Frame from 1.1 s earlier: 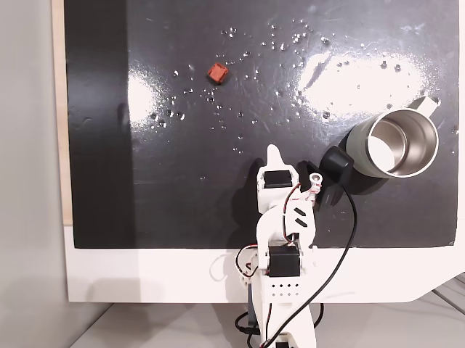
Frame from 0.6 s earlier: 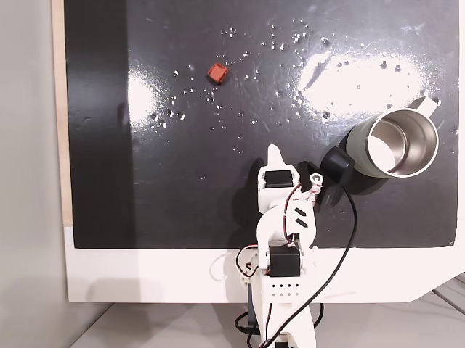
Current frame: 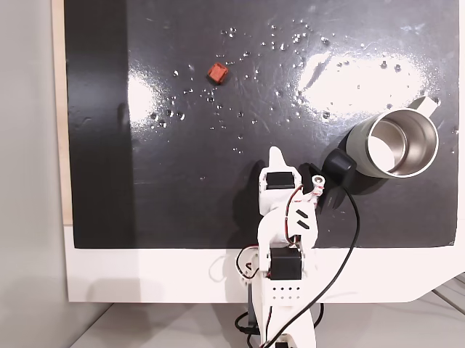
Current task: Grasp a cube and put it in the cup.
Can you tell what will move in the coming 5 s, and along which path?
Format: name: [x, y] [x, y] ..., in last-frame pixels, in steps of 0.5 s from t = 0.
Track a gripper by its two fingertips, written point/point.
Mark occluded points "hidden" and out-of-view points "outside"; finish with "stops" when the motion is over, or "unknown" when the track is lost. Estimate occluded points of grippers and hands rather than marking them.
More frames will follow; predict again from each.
gripper: [277, 151]/[277, 151] [270, 125]/[270, 125] [268, 95]/[268, 95] [264, 71]/[264, 71] [243, 75]/[243, 75] [236, 79]/[236, 79] [234, 68]/[234, 68] [219, 66]/[218, 62] [209, 72]/[207, 69] [213, 71]/[198, 41] [226, 78]/[212, 49]

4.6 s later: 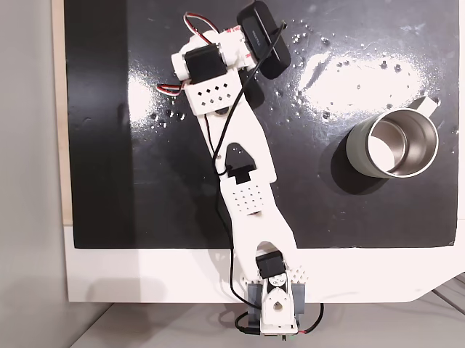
small red cube: hidden hidden hidden hidden hidden hidden hidden hidden [386, 60] [422, 118] [424, 153]
gripper: [217, 74]/[202, 44] [227, 81]/[212, 52] [228, 86]/[214, 59] [227, 88]/[214, 66] [227, 88]/[222, 79] [227, 85]/[223, 77] [232, 54]/[229, 44] [281, 35]/[281, 21] [393, 65]/[401, 52] [423, 128]/[430, 117] [425, 164]/[431, 154]

